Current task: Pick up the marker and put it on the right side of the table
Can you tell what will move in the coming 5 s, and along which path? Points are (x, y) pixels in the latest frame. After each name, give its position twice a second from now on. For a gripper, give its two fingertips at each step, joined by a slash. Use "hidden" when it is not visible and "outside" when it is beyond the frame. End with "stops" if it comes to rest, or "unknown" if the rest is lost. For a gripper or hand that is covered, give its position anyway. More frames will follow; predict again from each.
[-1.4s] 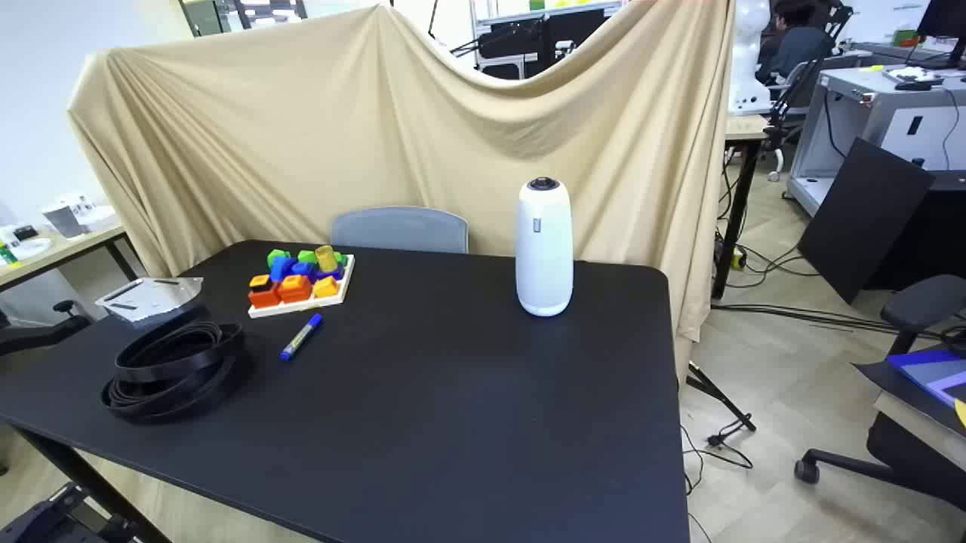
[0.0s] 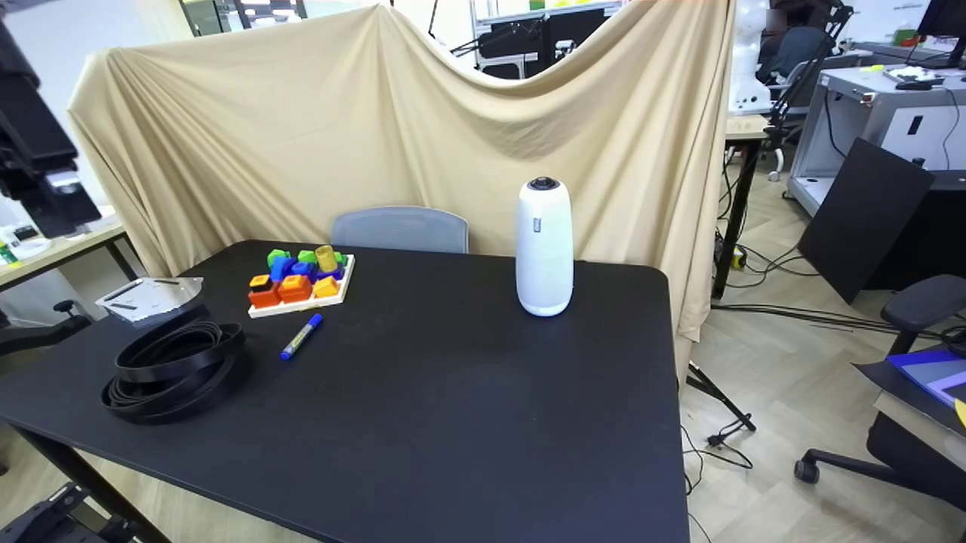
black robot gripper: (50, 235)/(80, 226) (167, 258)/(204, 252) (200, 261)/(243, 255) (225, 254)/(277, 245) (243, 274)/(295, 266) (256, 289)/(309, 282) (275, 306)/(320, 303) (282, 315)/(321, 315) (287, 320)/(324, 318) (298, 321)/(318, 320) (307, 318)/(318, 319)

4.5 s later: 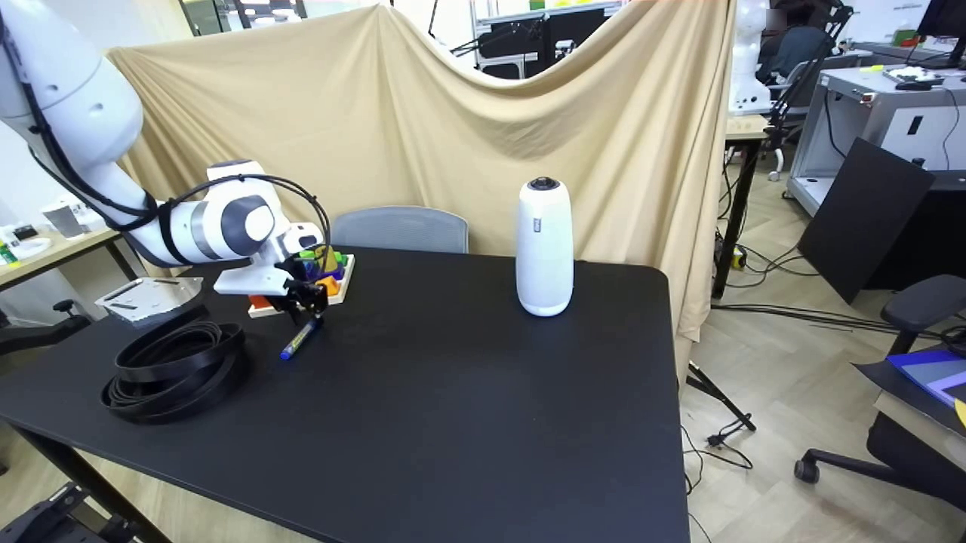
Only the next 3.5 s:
blue marker: (300, 336) (299, 336) (313, 324) (341, 327) (373, 345) (386, 358) (389, 363) (391, 365)
black robot gripper: (297, 321)/(318, 320) (306, 319)/(317, 319) (320, 308)/(331, 310) (350, 310)/(360, 314) (385, 328)/(394, 332) (398, 340)/(409, 345) (396, 340)/(414, 348) (380, 324)/(414, 339)

